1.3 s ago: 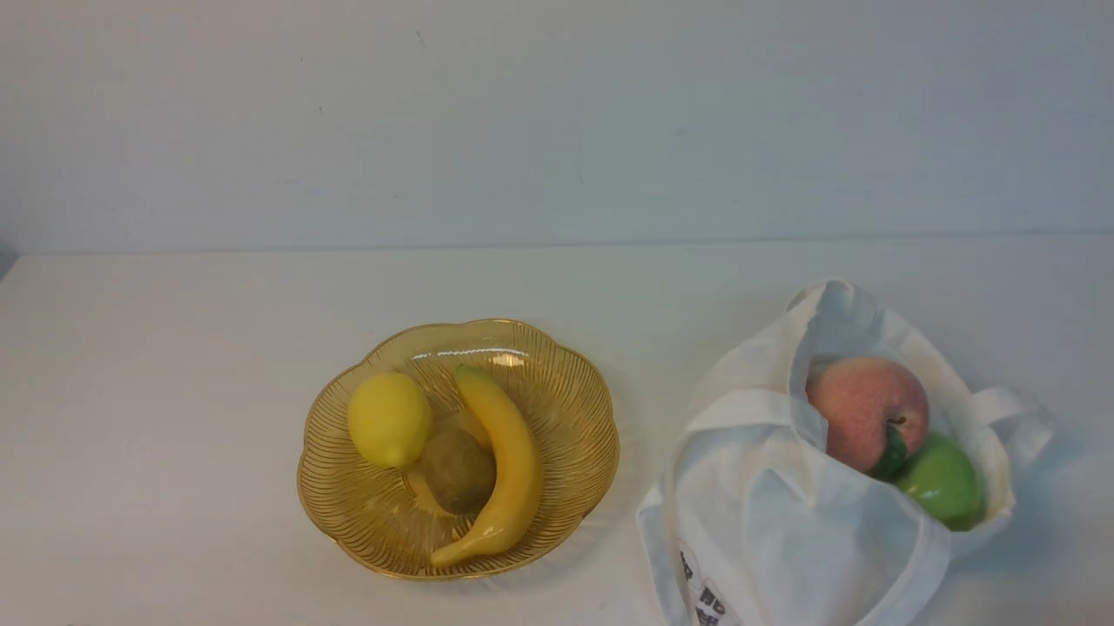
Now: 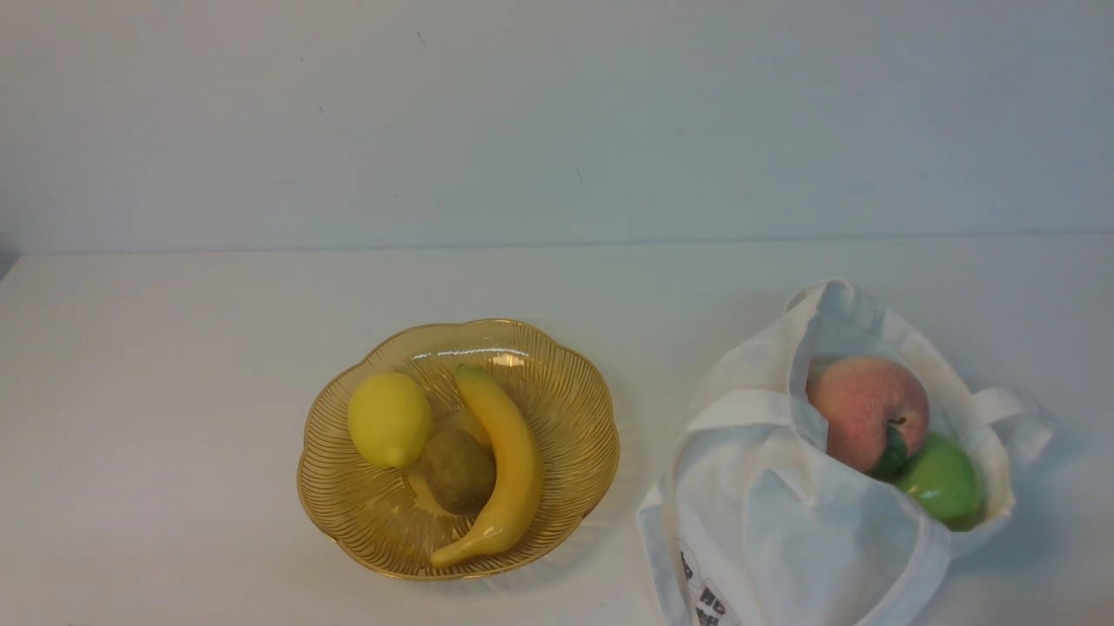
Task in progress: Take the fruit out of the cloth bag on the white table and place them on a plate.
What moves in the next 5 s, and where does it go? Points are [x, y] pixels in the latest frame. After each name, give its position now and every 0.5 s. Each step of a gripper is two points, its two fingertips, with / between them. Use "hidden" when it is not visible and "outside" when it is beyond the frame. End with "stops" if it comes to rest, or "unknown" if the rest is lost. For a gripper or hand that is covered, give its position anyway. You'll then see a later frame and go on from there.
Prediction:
pink peach with leaf: [867, 417] [867, 417] [867, 417] [867, 418] [868, 418] [869, 419] [914, 379] [960, 338] [744, 258] [610, 382] [582, 424]
robot's right gripper: outside outside outside outside [925, 324]/[977, 317] [822, 396]/[912, 389] [817, 397]/[893, 395] [901, 321]/[991, 308] [759, 169]/[846, 159] [558, 369]/[629, 346] [543, 384]/[615, 364]

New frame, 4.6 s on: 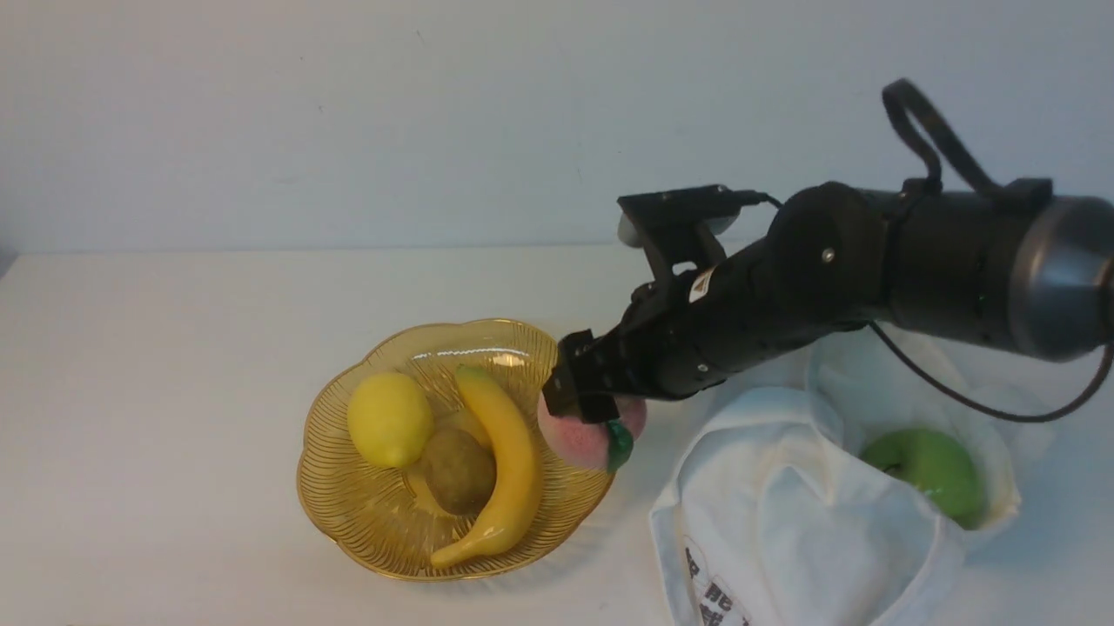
pink peach with leaf: [590, 417] [580, 425] [570, 433] stops
robot's right gripper: [558, 394]/[627, 372] [539, 382]/[614, 363] [535, 381]/[613, 364] [655, 117]/[669, 109] outside outside outside outside outside stops

